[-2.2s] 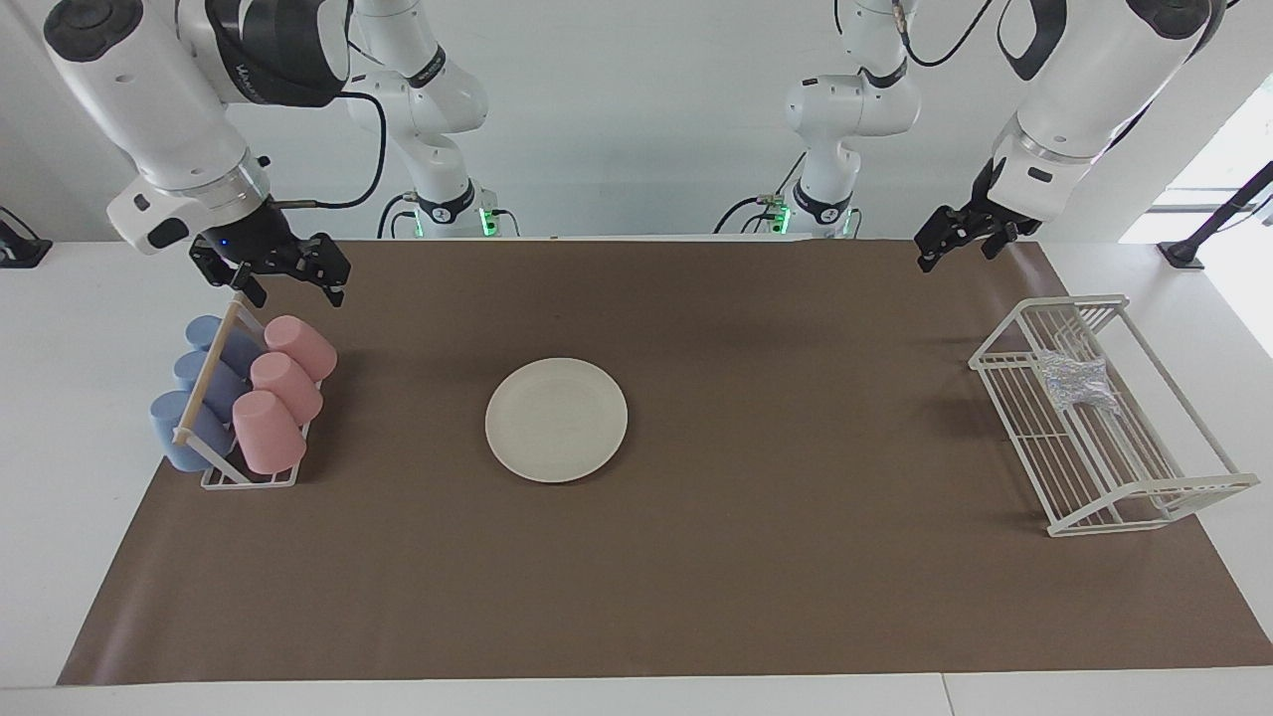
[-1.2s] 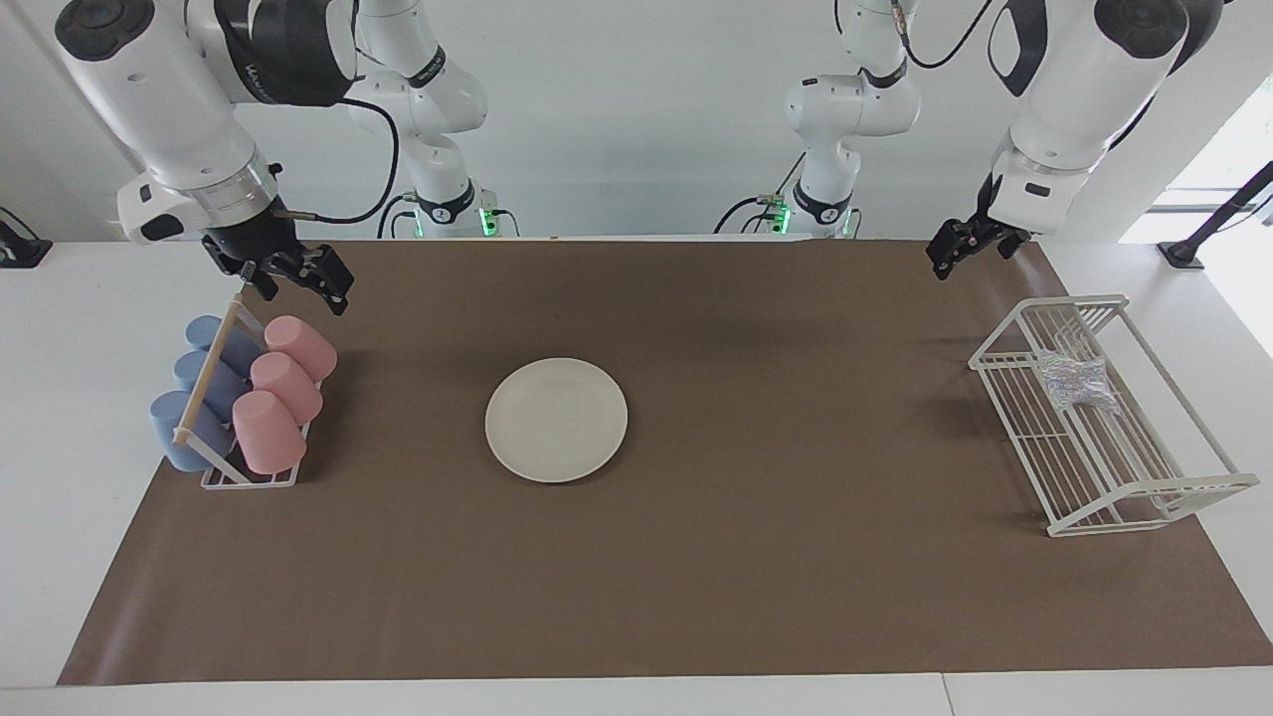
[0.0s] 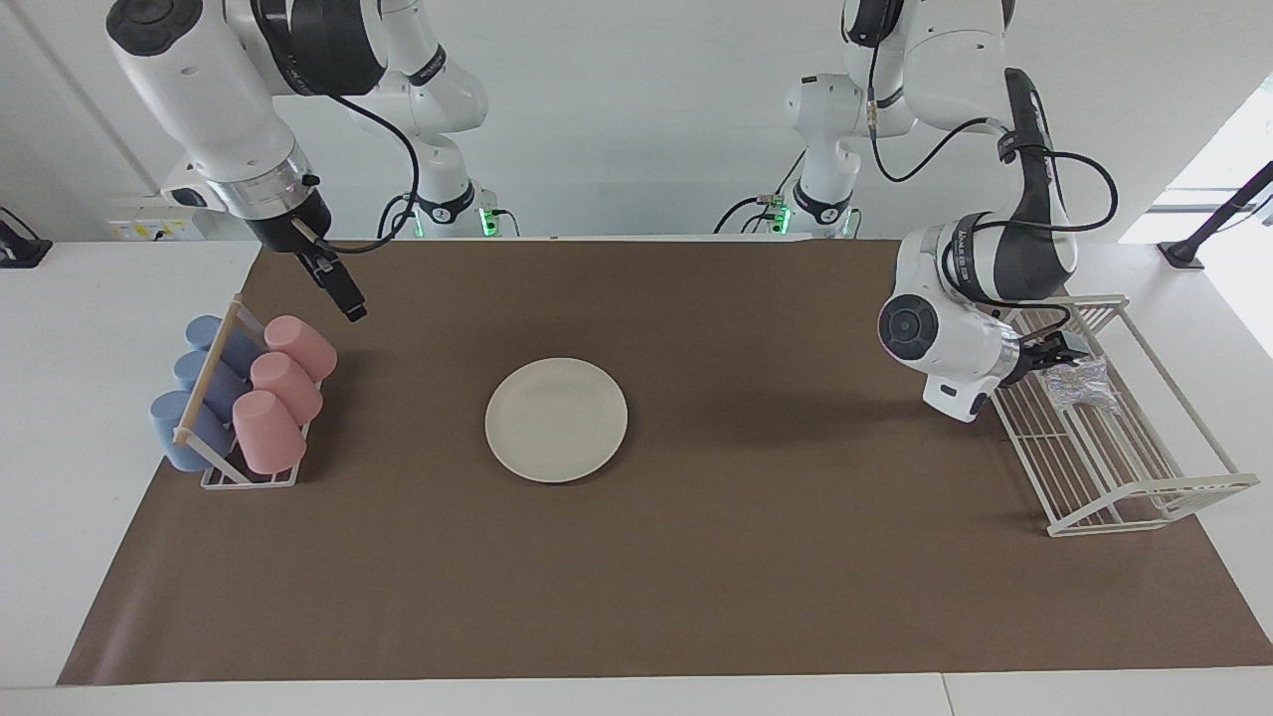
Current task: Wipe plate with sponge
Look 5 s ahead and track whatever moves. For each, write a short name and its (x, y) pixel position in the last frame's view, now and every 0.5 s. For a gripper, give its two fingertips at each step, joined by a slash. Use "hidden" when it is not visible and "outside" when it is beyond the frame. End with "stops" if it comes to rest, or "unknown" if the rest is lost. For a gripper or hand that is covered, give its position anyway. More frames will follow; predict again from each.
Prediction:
silver mesh sponge: (1074, 380) (1075, 380) (1076, 380) hidden (893, 322) (815, 297) (773, 282) (747, 274) (734, 266) stops
robot's left gripper: (1013, 384)/(1077, 362) (1039, 381)/(1068, 370) (1054, 376)/(1057, 375) (994, 340)/(997, 338) (932, 299)/(933, 299) (833, 279)/(833, 280) (789, 264)/(789, 266) (769, 258)/(769, 259) (763, 250)/(762, 252) stops
robot's right gripper: (335, 276)/(360, 321) (397, 271)/(398, 323) (417, 260)/(423, 311) (498, 247)/(500, 297) (597, 236)/(593, 282) (641, 246)/(634, 289) (670, 247)/(669, 288) (704, 242)/(705, 281) (710, 250)/(712, 279) (711, 265)/(712, 271) (710, 267)/(711, 271)

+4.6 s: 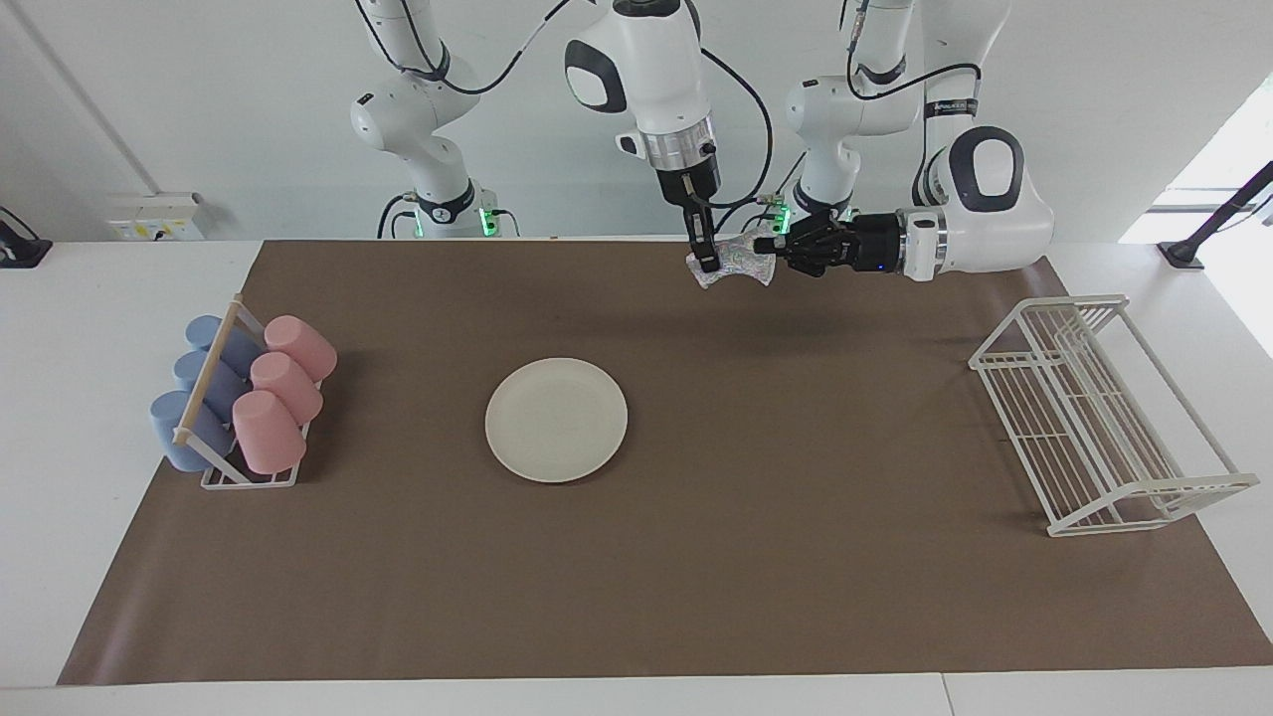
silver mesh sponge: (730, 261) (730, 261) (688, 284) (639, 317) (569, 390) (560, 405) (554, 405) (566, 401) (530, 415) (565, 400) (589, 392)
robot's left gripper: (761, 247)/(760, 248) (760, 243)/(759, 249) (775, 230)/(780, 263) (818, 250)/(842, 274) (850, 279)/(892, 291) (857, 283)/(904, 294) stops
robot's right gripper: (711, 266)/(712, 271) (710, 267)/(710, 271) (692, 277)/(693, 281) (587, 348)/(589, 352) (552, 409)/(554, 413) (541, 419)/(544, 423) (519, 427)/(521, 430) (559, 413)/(562, 416) (506, 431)/(509, 435) (543, 417)/(546, 420) (560, 409)/(563, 413)

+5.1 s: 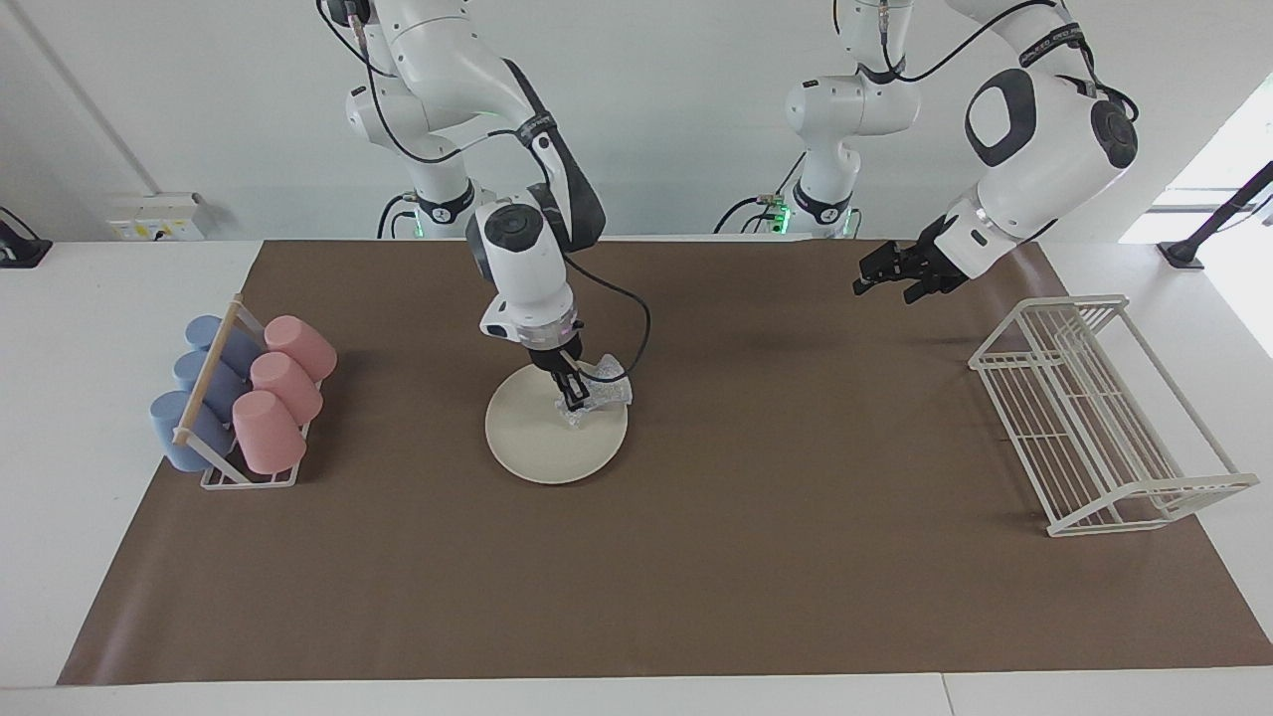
silver mesh sponge: (595, 390) (657, 348) (722, 304) (740, 292) (742, 290) (741, 291) (740, 292) (749, 297) (782, 315) (839, 319) (966, 302)
robot's left gripper: (860, 289)/(906, 297) (851, 288)/(893, 296) (816, 289)/(829, 298) (786, 300)/(796, 306) (764, 297)/(774, 299) (759, 295)/(761, 295) (760, 295)/(761, 295) (765, 296)/(766, 295) (801, 322)/(803, 321) (848, 321)/(851, 320) (951, 294)/(955, 292)
robot's right gripper: (572, 405)/(574, 409) (635, 362)/(637, 367) (704, 313)/(706, 318) (721, 301)/(722, 305) (721, 301)/(722, 305) (721, 301)/(722, 305) (700, 301)/(710, 321) (585, 323)/(623, 351) (384, 326)/(438, 343) (303, 307)/(368, 308) (297, 270)/(364, 270)

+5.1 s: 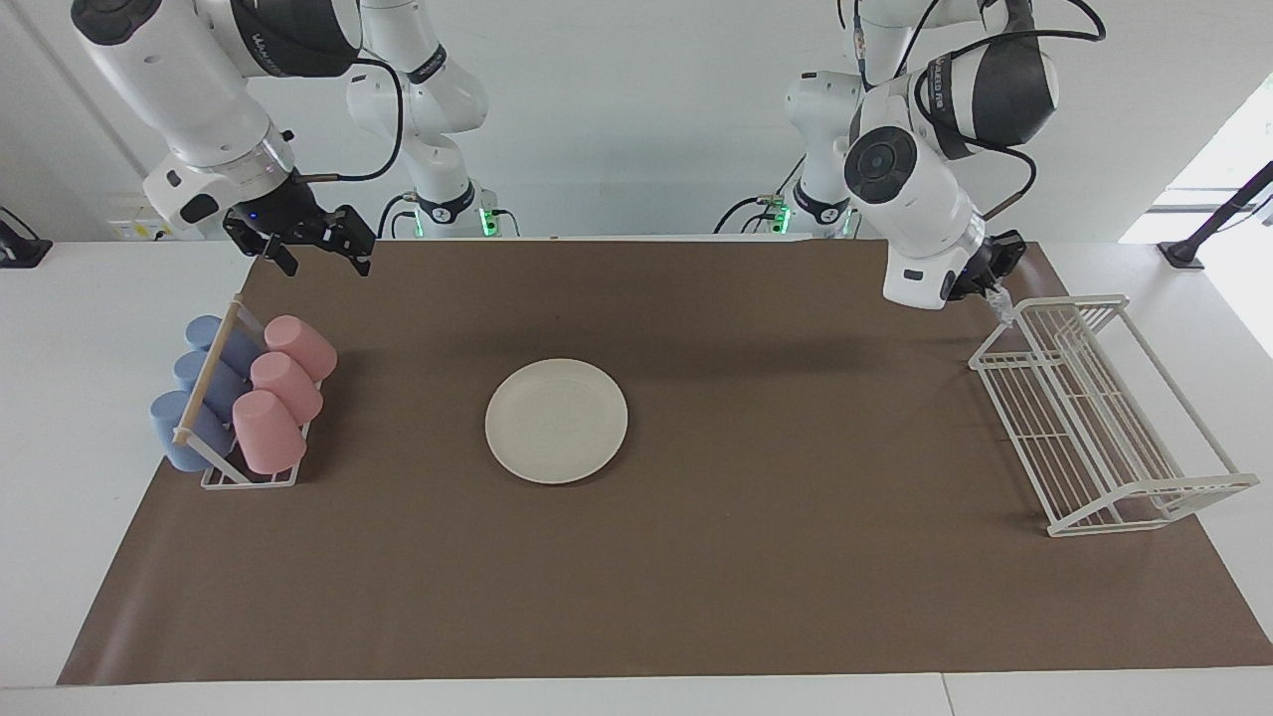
silver mesh sponge: (997, 298) (1067, 320) (1081, 350) (1085, 374) stops
robot's left gripper: (983, 291)/(988, 288) (1088, 318)/(1093, 316) (1085, 363)/(1089, 361) (1075, 378)/(1079, 375) (1057, 388)/(1088, 366) (1028, 396)/(1083, 357) (992, 367)/(1046, 326) (959, 289)/(1014, 266) (928, 266)/(987, 257) stops

